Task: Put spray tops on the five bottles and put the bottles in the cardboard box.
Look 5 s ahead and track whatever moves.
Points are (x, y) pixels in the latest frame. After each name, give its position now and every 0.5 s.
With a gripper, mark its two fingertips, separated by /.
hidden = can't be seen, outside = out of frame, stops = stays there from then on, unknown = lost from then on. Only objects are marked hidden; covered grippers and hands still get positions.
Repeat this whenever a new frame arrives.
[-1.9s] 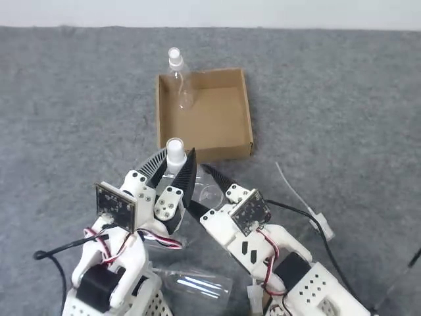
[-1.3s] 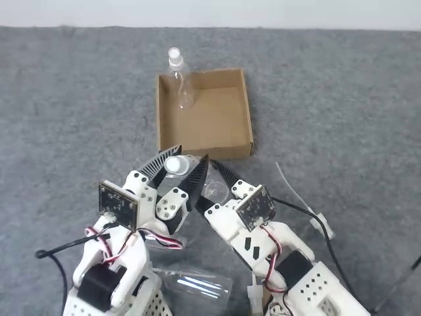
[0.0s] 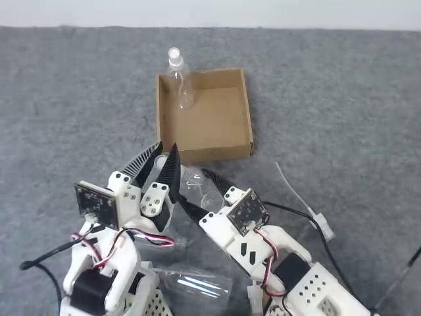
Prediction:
clear bottle with white spray top: (190, 184) (193, 184) (194, 185) (193, 186) (196, 185) (201, 179) (205, 171) (206, 172) (206, 174) (207, 176) (214, 171)
left gripper: (161, 141)/(176, 143) (173, 143)/(187, 146) (176, 146)/(199, 153) (172, 147)/(204, 158) (158, 145)/(197, 156) (134, 140)/(174, 143) (117, 138)/(155, 133) (132, 140)/(169, 140) (148, 143)/(183, 148) (156, 144)/(189, 151) (137, 143)/(172, 146)
right gripper: (176, 194)/(201, 169) (176, 194)/(202, 169) (176, 194)/(202, 169) (177, 194)/(202, 168) (178, 192)/(204, 166) (182, 184)/(209, 163) (187, 176)/(216, 157) (188, 178)/(216, 158) (188, 179)/(216, 158) (187, 178)/(215, 159) (195, 172)/(223, 154)

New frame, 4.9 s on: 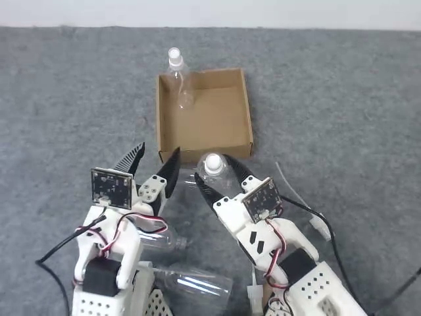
clear bottle with white spray top: (214, 171) (214, 171) (215, 174) (216, 173) (211, 160) (194, 138) (175, 119) (172, 99) (178, 97) stops
left gripper: (144, 142)/(179, 147) (109, 147)/(144, 144) (105, 151)/(139, 147) (103, 153)/(136, 148) (103, 153)/(136, 148) (104, 154)/(136, 149) (95, 158)/(126, 150) (87, 159)/(120, 150) stops
right gripper: (195, 172)/(223, 154) (195, 172)/(223, 154) (197, 176)/(224, 159) (198, 176)/(226, 158) (192, 164)/(222, 144) (174, 145)/(206, 125) (157, 126)/(187, 107) (158, 105)/(188, 91) (166, 103)/(193, 90) stops

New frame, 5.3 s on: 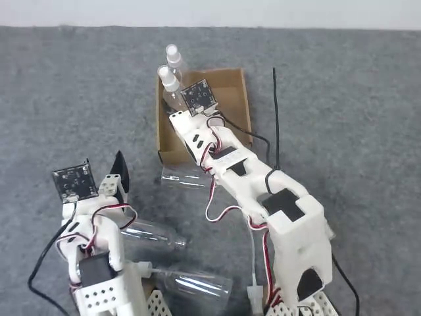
clear bottle with white spray top: (174, 95) (180, 93) (188, 92) (184, 94) stops
right gripper: (162, 101)/(191, 90) (166, 99)/(196, 88) (170, 100)/(203, 88) (170, 101)/(202, 89) (167, 108)/(200, 94) (171, 116)/(203, 100) (175, 118)/(208, 102) (180, 120)/(214, 103) (190, 115)/(227, 97) (207, 111)/(248, 95) (206, 128)/(245, 110)

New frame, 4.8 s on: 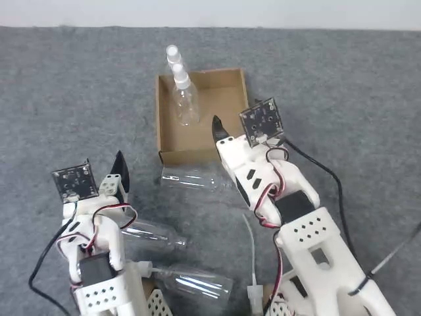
clear bottle without top: (148, 236) (148, 236) (148, 236) (148, 236) (148, 236) (147, 236) (145, 235) (150, 225) (161, 206) (164, 188) (184, 176)
left gripper: (87, 159)/(120, 150) (70, 163)/(100, 150) (52, 168)/(81, 151) (34, 175)/(60, 153) (32, 176)/(59, 154) (32, 176)/(59, 154) (32, 176)/(59, 154) (32, 176)/(59, 154) (34, 175)/(61, 153) (37, 173)/(64, 151) (39, 171)/(67, 150)
right gripper: (215, 115)/(256, 99) (194, 146)/(229, 126) (172, 177)/(202, 152) (151, 211)/(176, 172) (145, 234)/(163, 194) (145, 246)/(156, 211) (145, 249)/(152, 218) (147, 237)/(155, 212) (153, 217)/(165, 193) (160, 200)/(173, 177) (180, 190)/(196, 167)

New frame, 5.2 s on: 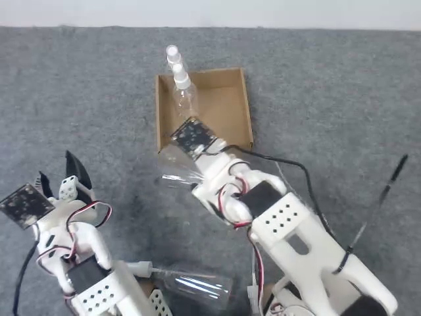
clear bottle without top: (195, 173) (226, 171) (259, 167) (283, 166) (285, 171) (284, 173) (283, 174) (281, 177) (278, 179) (276, 179) (279, 175)
right gripper: (191, 188)/(208, 165) (222, 186)/(240, 165) (250, 181)/(273, 165) (268, 174)/(296, 167) (269, 176)/(298, 173) (268, 177)/(297, 178) (267, 176)/(296, 178) (266, 176)/(294, 177) (265, 176)/(292, 177) (264, 172)/(289, 172) (266, 171)/(292, 171)

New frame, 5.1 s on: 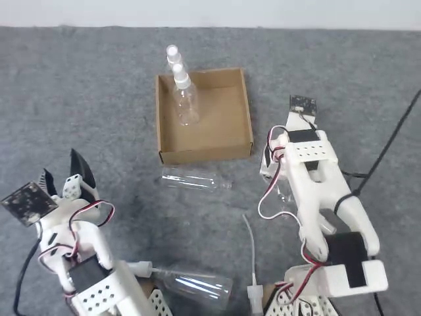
clear bottle without top: (280, 174) (285, 176) (292, 175) (293, 174) (294, 173) (295, 175) (292, 178) stops
left gripper: (44, 169)/(72, 148) (44, 169)/(72, 148) (44, 169)/(72, 148) (44, 168)/(73, 148) (45, 168)/(73, 148) (45, 168)/(73, 148) (45, 168)/(73, 148) (45, 168)/(73, 148) (45, 168)/(73, 148) (48, 166)/(76, 148) (52, 164)/(82, 147)
right gripper: (266, 171)/(293, 171) (273, 170)/(299, 175) (281, 166)/(305, 184) (281, 164)/(306, 184) (280, 162)/(308, 183) (280, 167)/(311, 183) (277, 178)/(312, 178) (280, 189)/(309, 170) (289, 197)/(303, 165) (295, 200)/(299, 165) (296, 200)/(298, 166)

